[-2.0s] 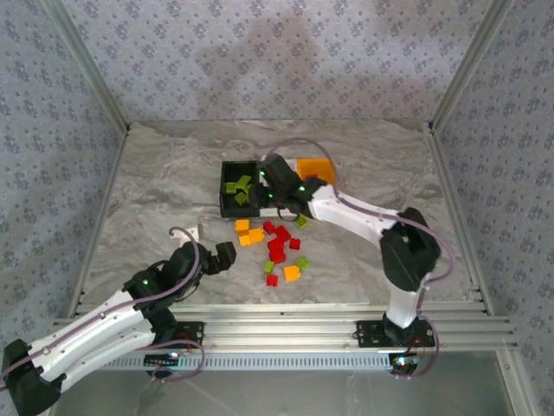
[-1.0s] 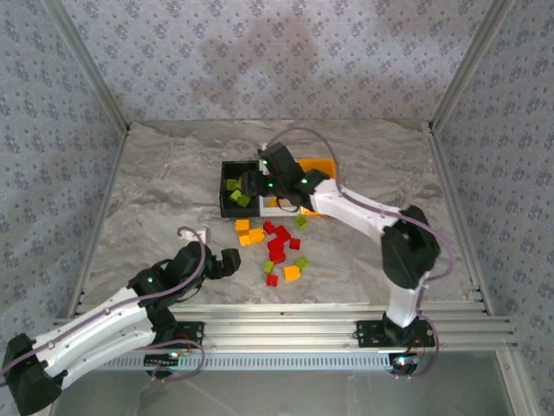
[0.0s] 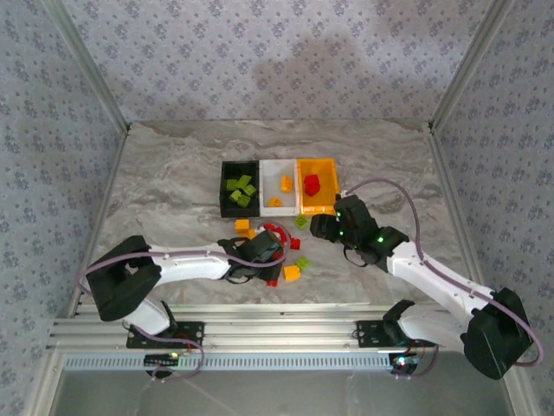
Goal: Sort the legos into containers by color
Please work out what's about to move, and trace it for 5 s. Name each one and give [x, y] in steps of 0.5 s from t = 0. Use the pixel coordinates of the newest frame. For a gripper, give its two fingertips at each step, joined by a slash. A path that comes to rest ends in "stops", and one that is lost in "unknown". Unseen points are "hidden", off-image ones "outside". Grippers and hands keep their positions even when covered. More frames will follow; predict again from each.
small red lego brick: [295, 244] [295, 244] [295, 244] [295, 244] hidden hidden hidden hidden [313, 201] hidden [314, 202]
robot's left gripper: [263, 264]/[275, 268] [259, 253]/[265, 254] [237, 189]/[243, 188] [233, 175]/[256, 171] [233, 205]/[262, 204] [216, 237]/[243, 232] [211, 242]/[238, 237] [211, 245]/[240, 241] [222, 251]/[250, 251] [261, 269]/[283, 279] [265, 278]/[277, 283]
robot's right gripper: [315, 222]/[333, 226] [319, 222]/[337, 226] [319, 225]/[337, 230] [317, 233]/[336, 238] [291, 241]/[310, 242] [287, 242]/[302, 242] [293, 231]/[302, 231] [310, 184]/[319, 186] [304, 180]/[321, 185] [312, 194]/[330, 199] [318, 190]/[335, 196]

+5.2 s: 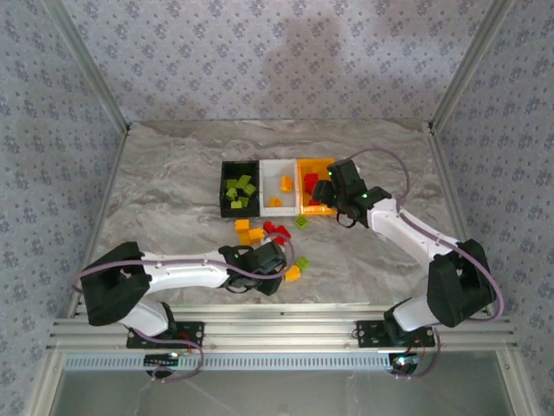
red lego brick: hidden [277, 257] [277, 257] [277, 257] [277, 257] [277, 258] [277, 258] hidden hidden [311, 193] [311, 193]
robot's left gripper: [266, 277]/[275, 282] [285, 213]/[294, 216] [312, 188]/[325, 191] [293, 181]/[321, 187] [229, 228]/[257, 230] [207, 239]/[236, 238] [206, 243]/[234, 241] [204, 247]/[232, 244] [204, 248]/[232, 244] [206, 249]/[234, 246] [231, 241]/[255, 242]
robot's right gripper: [320, 191]/[337, 198] [334, 212]/[351, 219] [341, 223]/[358, 231] [324, 225]/[342, 231] [277, 245]/[296, 243] [267, 254]/[284, 250] [269, 257]/[282, 253] [284, 216]/[297, 215] [306, 187]/[320, 190] [304, 179]/[323, 183] [309, 211]/[328, 215]

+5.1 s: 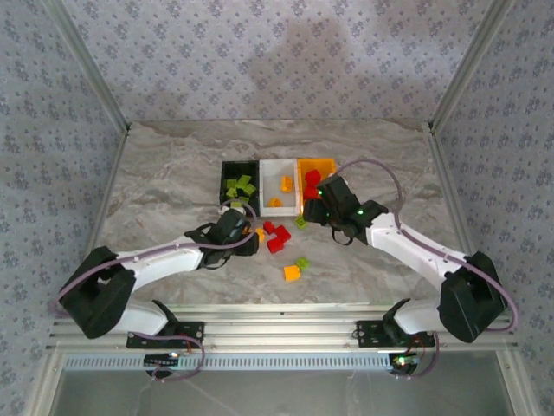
orange lego brick: hidden hidden [241, 240] hidden hidden hidden hidden hidden hidden [286, 204] [286, 204]
robot's left gripper: [231, 239]/[253, 240] [231, 237]/[245, 236] [213, 241]/[237, 238] [224, 245]/[248, 244] [220, 238]/[237, 235] [220, 238]/[241, 236] [227, 238]/[238, 237] [227, 217]/[237, 216] [276, 179]/[286, 179] [278, 176]/[303, 177] [232, 211]/[261, 212]
robot's right gripper: [310, 210]/[329, 213] [314, 211]/[333, 215] [314, 210]/[333, 214] [314, 209]/[333, 214] [315, 210]/[334, 214] [315, 209]/[334, 214] [316, 211]/[334, 216] [317, 212]/[336, 217] [321, 219]/[340, 225] [312, 225]/[331, 230] [276, 246]/[295, 244]

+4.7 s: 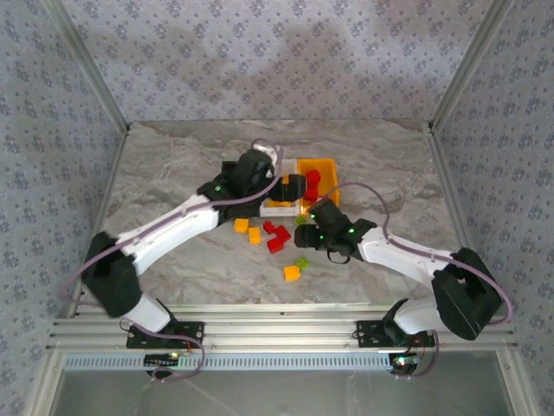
red lego brick: [275, 245] hidden hidden hidden hidden [319, 195] [323, 192] stops
orange lego brick: [292, 273] [292, 273] [292, 273] [292, 273] [292, 273] [292, 273] [292, 273] [292, 273] hidden [277, 244] [250, 206]
green lego brick: [302, 263] [302, 263] [302, 263] [302, 263] [302, 263] [302, 263] [302, 263] [302, 263] [308, 259] [316, 250] [316, 250]
robot's left gripper: [272, 179]/[301, 182] [212, 230]/[241, 228] [200, 244]/[229, 239] [199, 244]/[228, 239] [201, 246]/[230, 241] [206, 249]/[234, 245] [252, 254]/[277, 262] [282, 261]/[301, 277] [289, 271]/[296, 278] [281, 260]/[288, 266] [231, 201]/[240, 202]
robot's right gripper: [300, 237]/[319, 239] [272, 248]/[291, 246] [268, 248]/[286, 245] [273, 247]/[284, 245] [310, 196]/[320, 198] [307, 182]/[325, 185] [311, 204]/[330, 206] [321, 218]/[341, 222] [327, 218]/[347, 223] stops

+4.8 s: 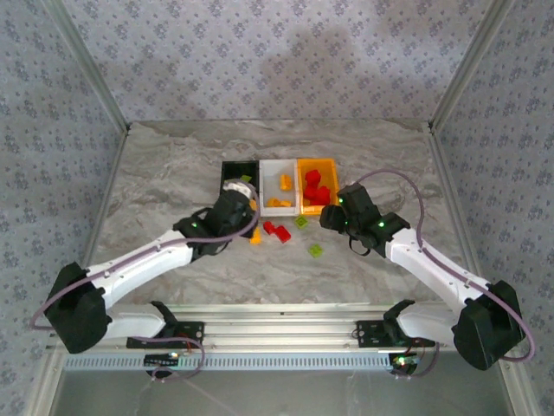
orange lego brick: [250, 206] hidden [239, 192] [239, 191] [239, 191] [239, 191] [239, 191] hidden hidden hidden hidden
robot's left gripper: [245, 213]/[254, 215] [230, 185]/[243, 184] [231, 177]/[260, 173] [215, 226]/[243, 223] [197, 235]/[225, 229] [204, 214]/[233, 208] [178, 216]/[209, 207] [175, 219]/[205, 210] stops
robot's right gripper: [327, 216]/[346, 221] [327, 218]/[346, 223] [317, 232]/[337, 235] [306, 250]/[324, 249] [306, 250]/[324, 249] [295, 229]/[315, 228] [227, 186]/[245, 194] [226, 185]/[241, 198] [230, 189]/[246, 204] stops

